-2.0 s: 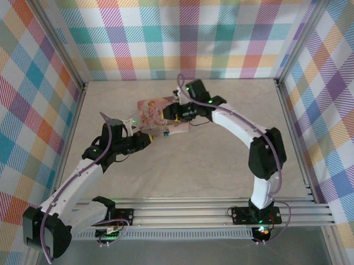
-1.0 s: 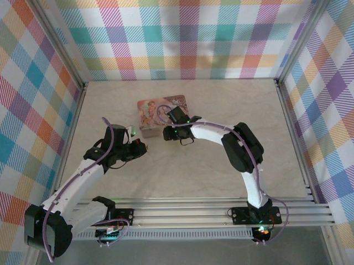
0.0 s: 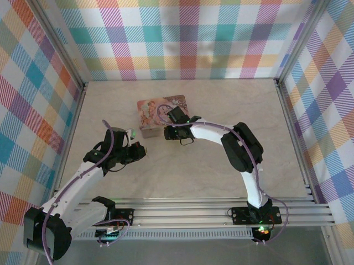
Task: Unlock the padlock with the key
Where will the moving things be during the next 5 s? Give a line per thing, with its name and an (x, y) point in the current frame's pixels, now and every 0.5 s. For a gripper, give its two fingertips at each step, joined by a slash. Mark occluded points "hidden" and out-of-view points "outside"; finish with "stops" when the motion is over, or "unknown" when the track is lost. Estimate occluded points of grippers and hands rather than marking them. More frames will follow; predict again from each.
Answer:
pink illustrated tin box: (163, 116) (163, 116) (163, 116) (163, 116) (163, 115) (164, 116) (167, 117) (170, 119) (174, 120) stops
small metal key: (147, 151) (147, 151) (147, 151) (146, 151) (146, 151) (150, 150) (157, 146) (162, 142) (168, 137) (169, 132) (170, 129)
robot's left gripper: (144, 152)/(145, 152) (144, 152)/(145, 152) (145, 152)/(145, 152) (144, 153)/(144, 153) (144, 152)/(144, 152) (147, 150)/(147, 150) (155, 147)/(155, 147) (163, 142)/(164, 142) (166, 138)/(166, 138) (168, 134)/(168, 135) (169, 131)/(169, 131)
robot's right gripper: (168, 135)/(176, 134) (163, 136)/(172, 134) (161, 133)/(170, 132) (161, 134)/(169, 133) (164, 133)/(168, 132) (166, 134)/(169, 133) (174, 129)/(177, 129) (174, 127)/(177, 128) (174, 123)/(176, 124) stops

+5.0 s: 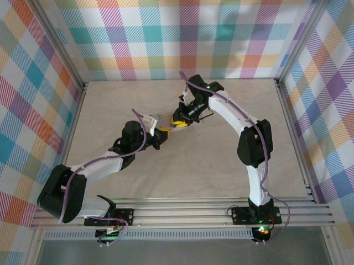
small blue padlock: (174, 125) (174, 125) (174, 125) (174, 125) (174, 125) (174, 125) (173, 125) (173, 127) (172, 129) (172, 131) (176, 135)
robot's right gripper: (174, 124)/(176, 125) (173, 124)/(176, 125) (173, 123)/(176, 124) (173, 123)/(176, 124) (173, 124)/(176, 125) (173, 123)/(176, 124) (173, 123)/(175, 124) (172, 123)/(174, 124) (173, 126)/(173, 126) (174, 131)/(175, 132) (173, 128)/(177, 131)

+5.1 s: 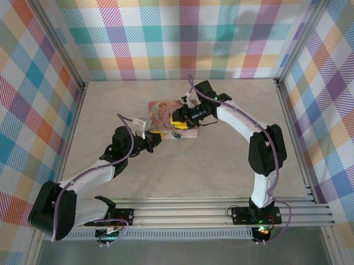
small metal key: (164, 134) (164, 119) (163, 113) (161, 111) (159, 110) (157, 110) (157, 136) (161, 174) hidden hidden hidden
robot's left gripper: (162, 133)/(162, 133) (162, 118)/(162, 118) (160, 112)/(160, 112) (158, 110)/(158, 110) (155, 108)/(156, 108) (154, 107)/(154, 107) (152, 107)/(152, 107) (150, 146)/(152, 145) (157, 175)/(164, 175) (158, 176)/(163, 175) (163, 172)/(163, 172)
robot's right gripper: (171, 123)/(175, 126) (166, 107)/(169, 111) (167, 110)/(169, 113) (162, 110)/(163, 112) (160, 108)/(161, 112) (158, 108)/(158, 109) (156, 109)/(157, 113) (172, 135)/(177, 137) (182, 149)/(188, 151) (187, 153)/(193, 155) (186, 152)/(192, 155)

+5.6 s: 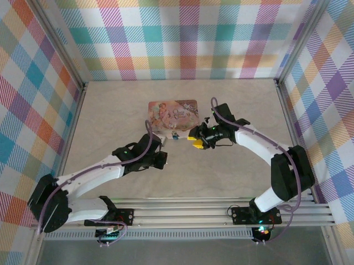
small metal key: (166, 162) hidden hidden hidden (169, 114) (174, 109) (179, 103) (182, 100) stops
robot's left gripper: (164, 158)/(164, 158) (176, 134)/(176, 134) (182, 126)/(182, 126) (180, 128)/(181, 128) (173, 122)/(178, 127) (166, 110)/(171, 109) (174, 102)/(175, 101) (179, 103)/(180, 101) (179, 100)/(180, 99) (182, 101)/(182, 101) (182, 102)/(182, 102)
robot's right gripper: (188, 138)/(193, 144) (181, 112)/(185, 118) (181, 116)/(185, 122) (180, 122)/(181, 123) (179, 118)/(180, 119) (182, 102)/(182, 102) (180, 94)/(180, 94) (179, 95)/(179, 95) stops

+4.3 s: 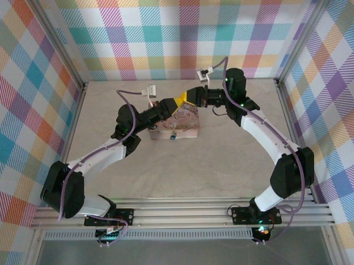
small metal key: (184, 100) (184, 100) (178, 107) (165, 126) (154, 141) (150, 148) (151, 150) (154, 152) (156, 153) (159, 151) (165, 145)
robot's left gripper: (182, 102)/(182, 100) (182, 101)/(182, 101) (177, 107)/(177, 107) (164, 125)/(164, 125) (150, 145)/(150, 145) (150, 147)/(150, 147) (151, 150)/(151, 150) (151, 152)/(151, 152) (152, 155)/(152, 155) (161, 150)/(161, 150) (169, 144)/(170, 144)
robot's right gripper: (180, 97)/(180, 97) (180, 97)/(181, 97) (180, 97)/(183, 100) (174, 124)/(182, 125) (171, 141)/(181, 141) (167, 139)/(177, 139) (169, 138)/(178, 138) (172, 136)/(176, 136) (172, 137)/(176, 137) (179, 134)/(182, 134) (176, 129)/(179, 130)

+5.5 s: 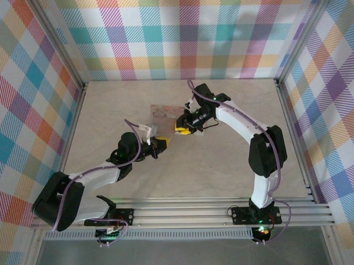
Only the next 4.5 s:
small metal key: (171, 139) (173, 135) (176, 132) (176, 131) (177, 130) stops
robot's left gripper: (168, 140)/(168, 140) (171, 135)/(171, 135) (173, 132)/(173, 132) (174, 131)/(174, 131) (174, 130)/(174, 130) (174, 130)/(174, 130) (176, 131)/(176, 131) (177, 130)/(177, 130) stops

